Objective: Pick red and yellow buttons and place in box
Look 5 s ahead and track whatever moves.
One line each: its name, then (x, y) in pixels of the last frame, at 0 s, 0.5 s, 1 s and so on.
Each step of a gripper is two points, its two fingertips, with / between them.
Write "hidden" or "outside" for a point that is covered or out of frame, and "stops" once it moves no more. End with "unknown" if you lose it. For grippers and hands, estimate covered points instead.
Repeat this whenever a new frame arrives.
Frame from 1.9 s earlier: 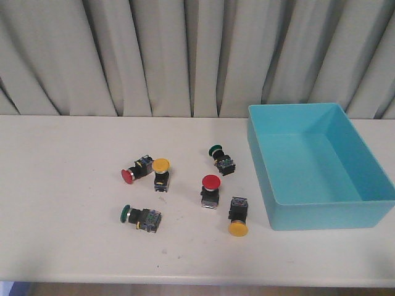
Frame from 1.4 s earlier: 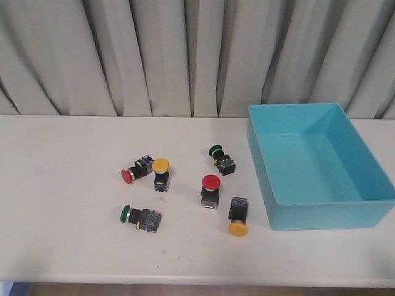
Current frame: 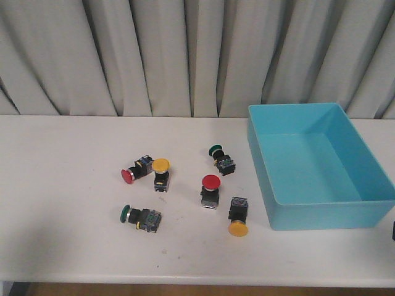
red push button: (210, 191) (210, 191) (210, 191) (210, 191) (210, 191) (210, 191) (210, 191) (210, 191) (212, 182) (193, 169) (166, 171)
robot's left gripper: outside outside (68, 181)/(92, 208) (165, 164)/(181, 188) (200, 162)/(206, 187) (205, 173)/(207, 195) (211, 182)/(211, 202) (211, 186)/(211, 199) (211, 176)/(213, 189) (208, 131)/(214, 146) (148, 162)/(159, 180)

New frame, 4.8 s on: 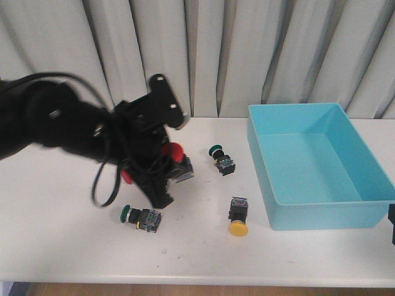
red push button: (177, 162) (149, 187) (189, 198) (197, 190) (201, 182) (202, 180) (201, 178) (241, 157) (282, 136) hidden (303, 122)
robot's left gripper: (170, 153)/(179, 171) (139, 178)/(153, 194) (181, 201)/(193, 218) (186, 179)/(200, 192) (190, 173)/(205, 183) (191, 172)/(206, 180) (190, 170)/(205, 178) (185, 172)/(206, 189) (162, 184)/(178, 219) stops
robot's right gripper: outside outside outside (368, 226)/outside (261, 235)/(277, 195) (195, 217)/(212, 176) (199, 201)/(211, 174) (204, 195)/(217, 171) (310, 145)/(332, 136) (321, 134)/(343, 125) (295, 138)/(313, 130)

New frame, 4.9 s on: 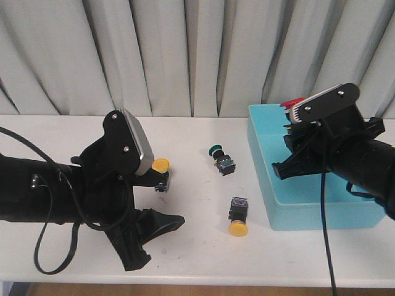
red push button: (298, 122) (324, 121) (338, 132) (344, 150) (341, 165) (333, 177) (330, 187) stops
robot's left gripper: (161, 185)/(176, 218) (161, 185)/(176, 219) (161, 185)/(176, 219) (161, 186)/(176, 219) (161, 186)/(176, 219) (161, 186)/(176, 219) (161, 186)/(176, 219) (161, 186)/(176, 219) (161, 186)/(176, 219) (162, 188)/(176, 222) (153, 176)/(170, 206)
robot's right gripper: (289, 142)/(307, 133) (327, 131)/(346, 128) (318, 141)/(336, 137) (327, 168)/(344, 166) (336, 179)/(354, 177) (325, 189)/(340, 187) (322, 184)/(344, 182) (350, 165)/(376, 162) (354, 218)/(380, 211) (365, 215)/(392, 208) (365, 215)/(392, 208)

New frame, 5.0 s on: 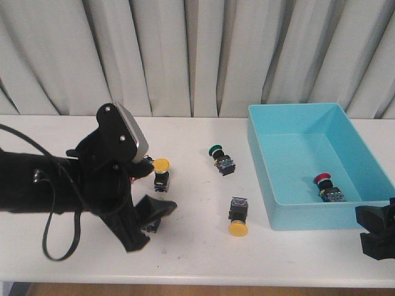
yellow push button: (161, 175) (161, 175) (161, 175) (161, 175) (158, 167) (144, 140) (107, 146) (91, 186) (127, 182) (162, 179) (184, 176)
robot's left gripper: (153, 176)/(170, 207) (135, 149)/(155, 165) (152, 159)/(171, 170) (156, 167)/(174, 176) (159, 167)/(171, 173) (144, 118)/(159, 126) (101, 121)/(117, 131) (100, 184)/(114, 195) (171, 163)/(182, 172) (176, 161)/(188, 169) (177, 161)/(188, 168)
robot's right gripper: (365, 215)/(392, 208) (363, 214)/(389, 208) (362, 212)/(389, 206) (362, 212)/(389, 206) (362, 211)/(388, 205) (361, 211)/(388, 205) (362, 211)/(388, 205) (362, 211)/(388, 205) (331, 225)/(357, 205) (242, 227)/(256, 194) (191, 215)/(207, 177)

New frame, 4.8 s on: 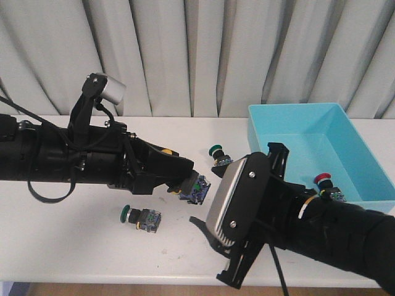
yellow push button: (184, 176) (184, 176) (184, 178) (184, 179) (183, 180) (204, 159) (289, 128) (316, 148) (308, 166) (301, 180) (301, 183)
robot's left gripper: (177, 161)/(188, 168) (177, 161)/(188, 168) (178, 164)/(189, 172) (179, 165)/(190, 173) (176, 164)/(195, 178) (173, 172)/(191, 190) (146, 183)/(162, 211) (109, 178)/(128, 204) stops
robot's right gripper: (200, 215)/(215, 178) (186, 212)/(205, 175) (176, 211)/(191, 178) (179, 204)/(190, 180) (179, 204)/(190, 181) (198, 170)/(212, 150) (293, 139)/(310, 130) (316, 159)/(332, 157) (300, 172)/(314, 171) (293, 185)/(308, 184) (306, 154)/(326, 152)

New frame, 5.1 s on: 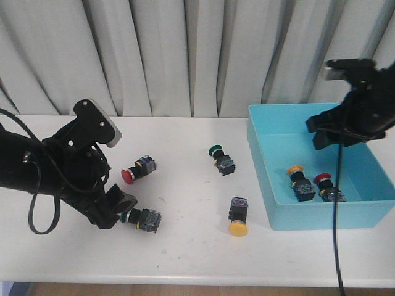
robot's left gripper: (108, 175)/(127, 201) (108, 173)/(127, 198) (108, 175)/(127, 199) (115, 184)/(119, 189) (117, 187)/(117, 187) (113, 183)/(113, 183) (20, 112)/(20, 112) outside outside outside outside
robot's right gripper: (317, 143)/(338, 141) (370, 209)/outside (381, 240)/outside (393, 235)/outside outside stops

